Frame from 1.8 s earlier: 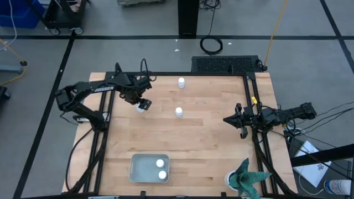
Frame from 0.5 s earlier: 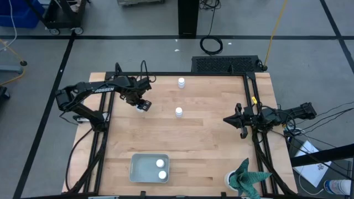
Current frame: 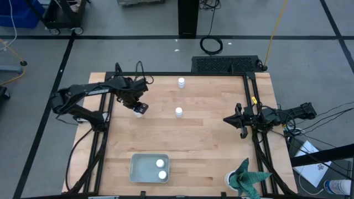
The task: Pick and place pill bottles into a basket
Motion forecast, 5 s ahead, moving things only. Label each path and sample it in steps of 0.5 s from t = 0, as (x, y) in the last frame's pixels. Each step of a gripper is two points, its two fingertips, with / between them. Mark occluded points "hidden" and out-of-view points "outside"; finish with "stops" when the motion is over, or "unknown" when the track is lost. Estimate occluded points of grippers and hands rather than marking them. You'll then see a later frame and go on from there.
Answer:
white pill bottle: (138, 112) (134, 117) (140, 124) hidden hidden hidden hidden hidden hidden hidden hidden
robot's left gripper: (134, 109)/(139, 112) (129, 115)/(134, 116) (134, 120)/(138, 123) (144, 140)/(149, 143) (145, 158)/(151, 160) (144, 165)/(150, 168) (146, 162)/(153, 165) (149, 158)/(156, 161) (150, 160)/(155, 162) (149, 158)/(155, 160) (155, 132)/(160, 134)

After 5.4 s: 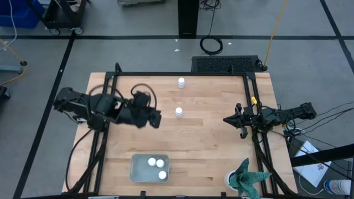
white pill bottle: (179, 112) (179, 112) (179, 112) (179, 112) (179, 112) (179, 112) (179, 112) (179, 112) (177, 112) (172, 113) (165, 114)
robot's left gripper: (157, 107)/(161, 110) (166, 91)/(172, 97) (177, 95)/(185, 102) (177, 101)/(185, 109) (177, 103)/(184, 111) (177, 105)/(184, 113) (175, 107)/(183, 115) (177, 108)/(183, 115) (178, 109)/(182, 113) (172, 111)/(176, 115) (160, 115)/(164, 120)

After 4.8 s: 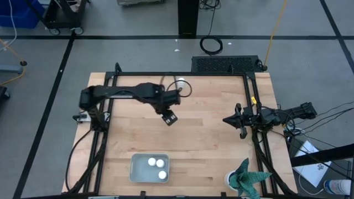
white pill bottle: (165, 114) hidden hidden hidden hidden hidden hidden hidden (155, 174) (155, 174) hidden
robot's left gripper: (166, 112)/(170, 116) (155, 131)/(159, 135) (148, 153)/(154, 156) (151, 177)/(157, 179) (147, 175)/(153, 177) (148, 172)/(154, 175) (149, 171)/(155, 174) (151, 171)/(156, 175) (151, 172)/(159, 177) (151, 176)/(159, 180) (160, 162)/(161, 163)

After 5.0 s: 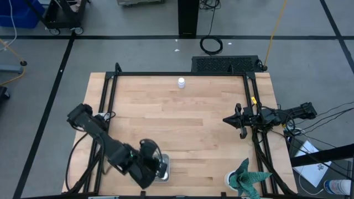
robot's left gripper: (160, 162)/(161, 163) (167, 129)/(167, 129) (176, 86)/(177, 87) (176, 56)/(180, 59) (180, 61)/(188, 65) (178, 75)/(186, 80) (178, 77)/(186, 82) (178, 79)/(186, 84) (179, 78)/(186, 82) (181, 79)/(185, 82) (177, 77)/(181, 80)

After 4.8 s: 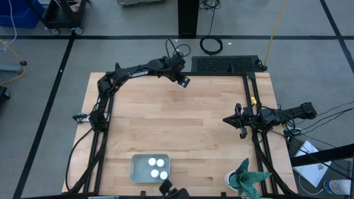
white pill bottle: (180, 82) (167, 83) (163, 107) (159, 130) (155, 154) (145, 168) (142, 172) (144, 169) (144, 168) (144, 170) hidden
robot's left gripper: (181, 78)/(184, 80) (170, 77)/(174, 81) (153, 94)/(156, 98) (148, 118)/(152, 122) (153, 148)/(157, 151) (143, 173)/(148, 176) (138, 170)/(144, 172) (141, 166)/(147, 169) (141, 166)/(147, 169) (140, 168)/(147, 171) (147, 160)/(149, 162)

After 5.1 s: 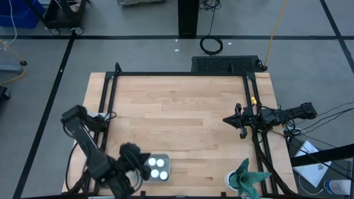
robot's left gripper: (151, 154)/(151, 154) (184, 124)/(184, 124) (181, 102)/(181, 102) (152, 106)/(152, 106) (140, 114)/(140, 114) (139, 117)/(139, 117) stops

